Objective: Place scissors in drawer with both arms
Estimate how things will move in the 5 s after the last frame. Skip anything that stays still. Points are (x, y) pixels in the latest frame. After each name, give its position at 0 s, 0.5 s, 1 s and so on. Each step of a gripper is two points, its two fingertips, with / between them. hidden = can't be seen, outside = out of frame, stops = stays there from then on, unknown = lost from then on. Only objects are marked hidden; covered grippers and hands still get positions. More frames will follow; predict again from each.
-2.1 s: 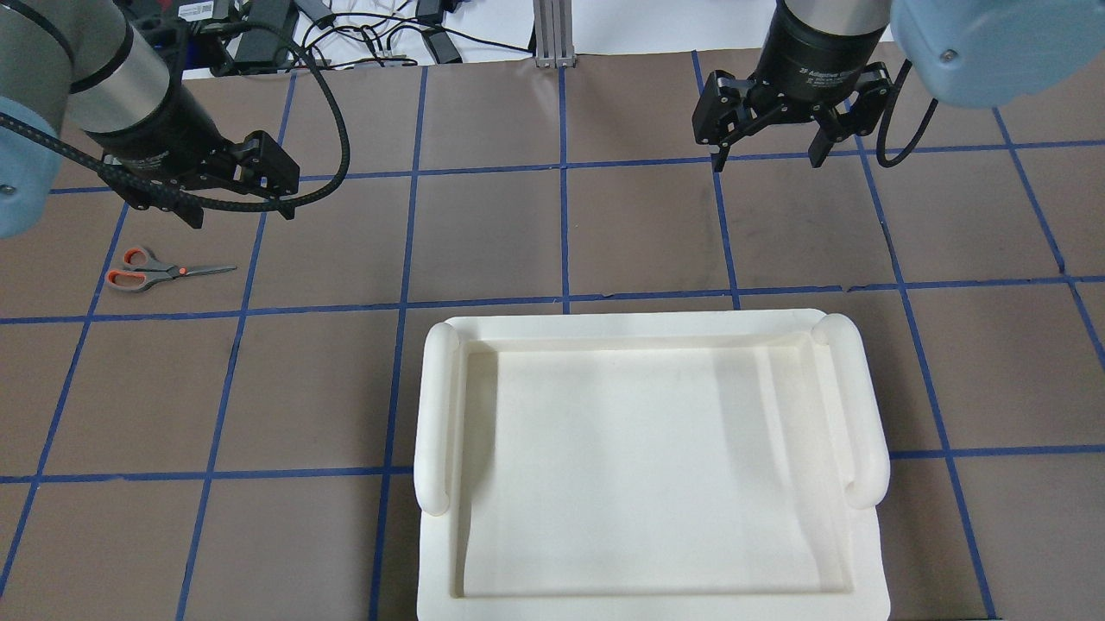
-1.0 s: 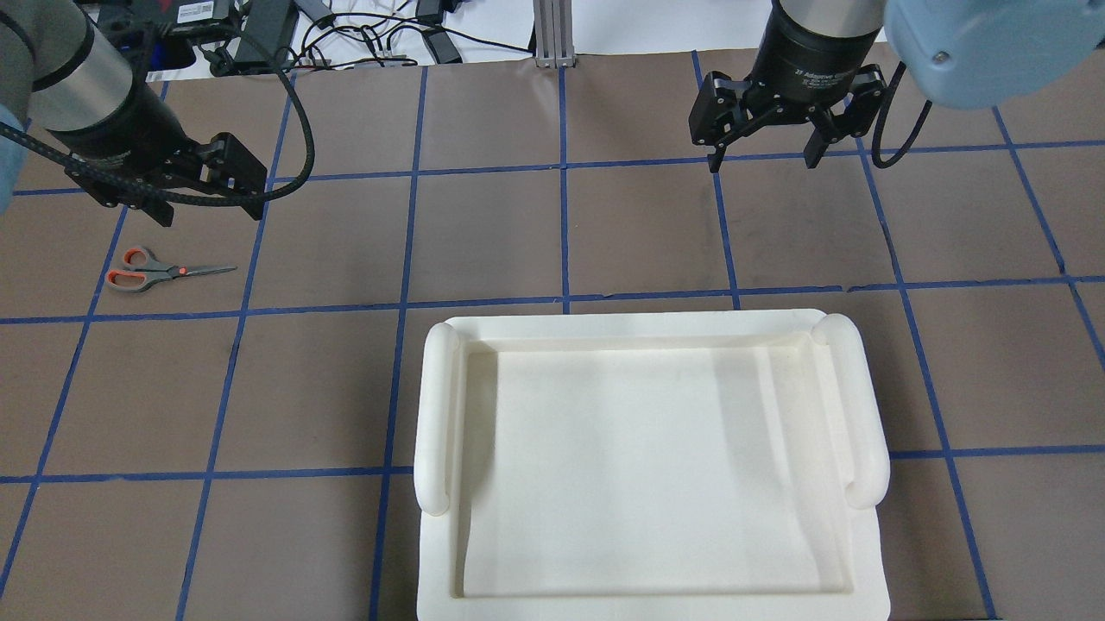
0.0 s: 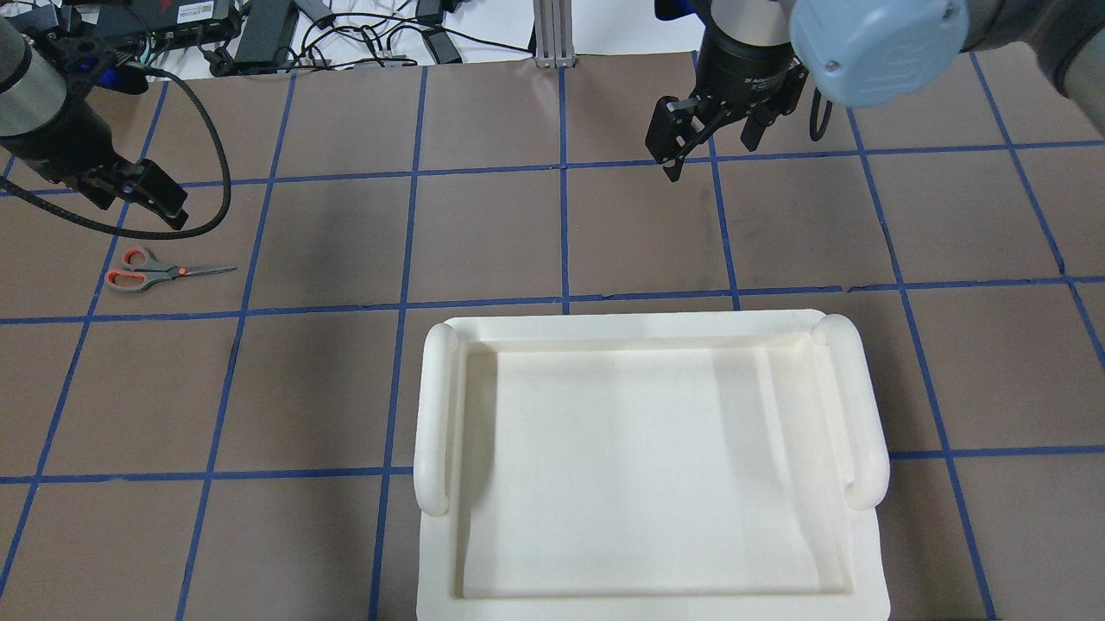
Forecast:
orange-handled scissors: (162, 269) (162, 269) (162, 269) (162, 269) (162, 269) (162, 269) (162, 269) (162, 269) (161, 263) (179, 238) (200, 216)
robot's left gripper: (117, 205)/(185, 223) (108, 216)/(152, 250) (119, 227)/(136, 274) (145, 228)/(141, 279) (160, 234)/(151, 283) (172, 242)/(160, 289) (175, 248)/(163, 292) (176, 253)/(166, 286) (171, 257)/(166, 274) (194, 230)/(189, 247) (212, 208)/(206, 226)
robot's right gripper: (676, 173)/(748, 147) (649, 192)/(701, 147) (652, 212)/(686, 160) (653, 228)/(677, 175) (652, 234)/(669, 180) (645, 258)/(648, 202) (626, 286)/(617, 230) (625, 312)/(616, 257) (625, 322)/(618, 268) (625, 336)/(618, 282) (624, 338)/(617, 285)

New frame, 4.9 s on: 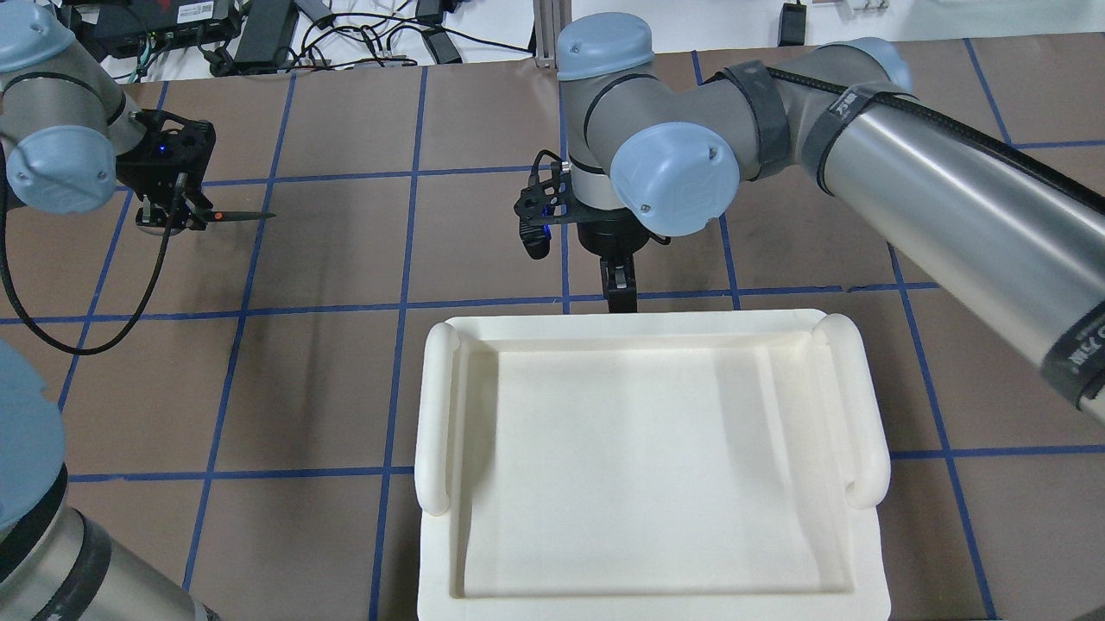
orange-handled scissors: (199, 216) (203, 216) (206, 219) (208, 223) (211, 225) stops
wooden drawer with white handle: hidden hidden hidden hidden hidden hidden hidden hidden (611, 397) (609, 382) (605, 359)
white tray-topped cabinet: (651, 466) (651, 466) (651, 464) (651, 464) (651, 466) (649, 460) (643, 444) (644, 445) stops
robot's left gripper: (209, 210)/(203, 228) (215, 209)/(209, 227) (216, 213)/(210, 231) (220, 217)/(213, 235) (222, 219)/(215, 237) stops
robot's right gripper: (624, 337)/(617, 284) (625, 340)/(618, 286) (626, 344)/(618, 291) (624, 344)/(617, 291) (625, 346)/(617, 293) (622, 342)/(615, 290) (614, 326)/(607, 272) (608, 312)/(601, 257) (606, 304)/(598, 248) (607, 286)/(600, 230) (603, 258)/(597, 202)

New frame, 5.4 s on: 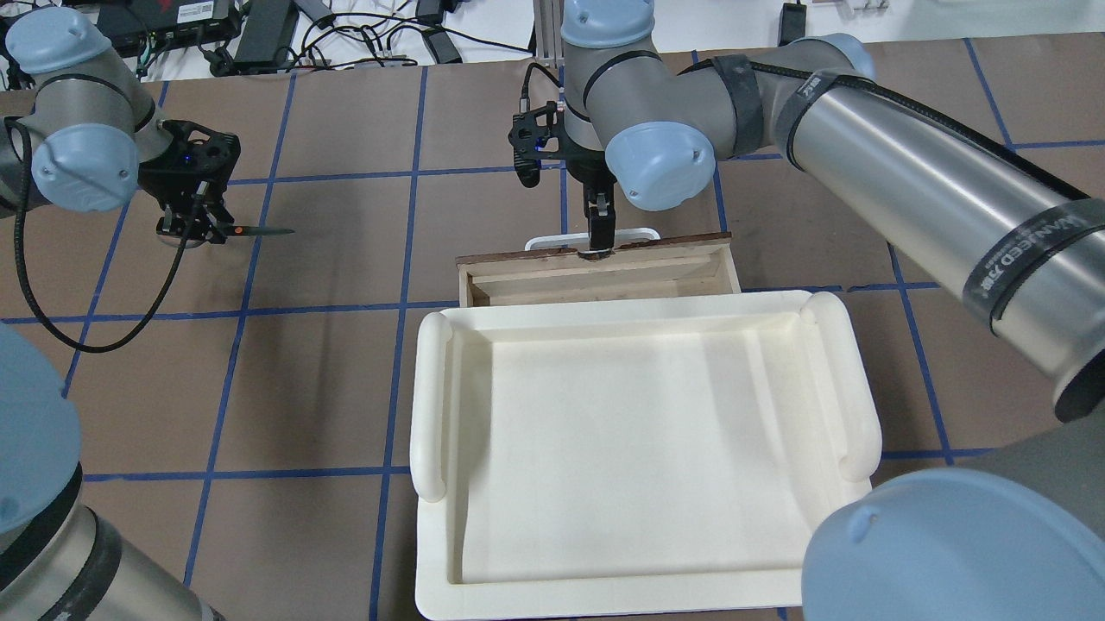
orange-handled scissors: (218, 229) (219, 229) (220, 229) (221, 229) (222, 231) (223, 231) (220, 228) (254, 201) (322, 182) (408, 197) (486, 219)
robot's left gripper: (230, 225)/(223, 242) (231, 224)/(224, 241) (231, 224)/(224, 241) (233, 225)/(226, 242) (234, 227)/(227, 244) (234, 227)/(227, 243) (233, 224)/(226, 241) (264, 194)/(257, 212) (331, 173)/(325, 192) (407, 180)/(403, 201) (496, 214)/(494, 237)
robot's right gripper: (598, 245)/(592, 190) (598, 235)/(594, 180) (600, 233)/(596, 179) (599, 236)/(595, 182) (596, 236)/(594, 181) (593, 227)/(593, 171) (610, 206)/(611, 148) (663, 178)/(674, 113) (688, 167)/(735, 105) (716, 150)/(784, 100) (739, 148)/(822, 111)

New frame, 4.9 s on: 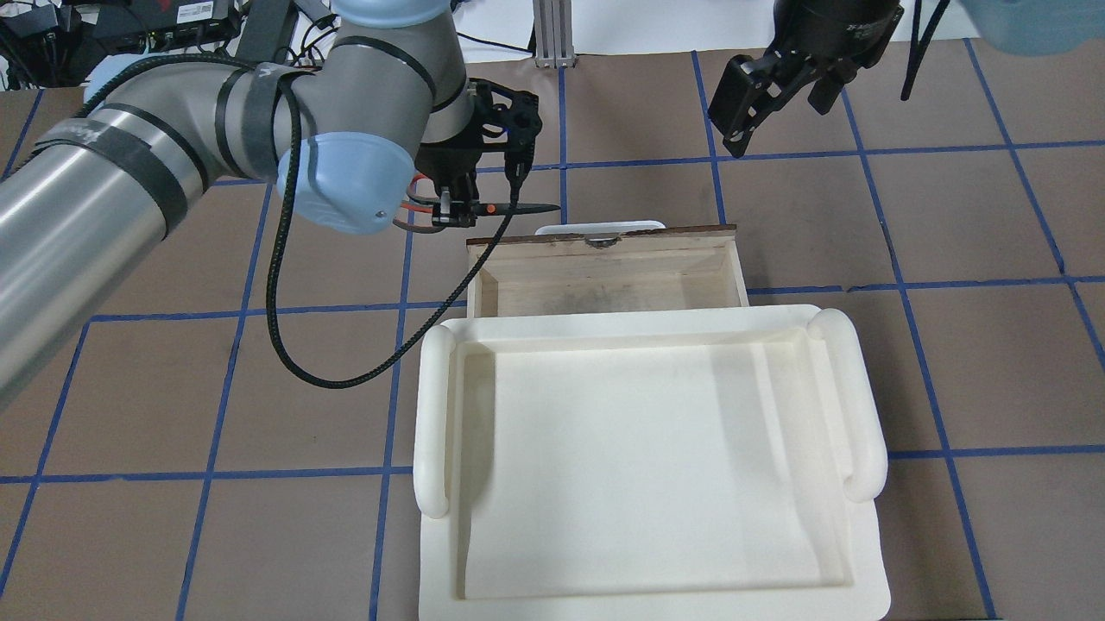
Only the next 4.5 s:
orange-handled scissors: (473, 209) (522, 249) (558, 281) (561, 296) (554, 305) stops
robot's left gripper: (474, 202)/(471, 224) (537, 244)/(534, 267) (549, 273)/(546, 296) (549, 288)/(547, 311) (550, 280)/(548, 320) (542, 254)/(545, 299) (471, 200)/(500, 238) (353, 152)/(422, 175) (272, 160)/(347, 159) (262, 176)/(338, 165)
robot's right gripper: (735, 149)/(813, 109) (755, 145)/(845, 113) (767, 144)/(860, 112) (765, 142)/(859, 113) (769, 140)/(865, 116) (769, 138)/(866, 120) (768, 131)/(865, 118) stops

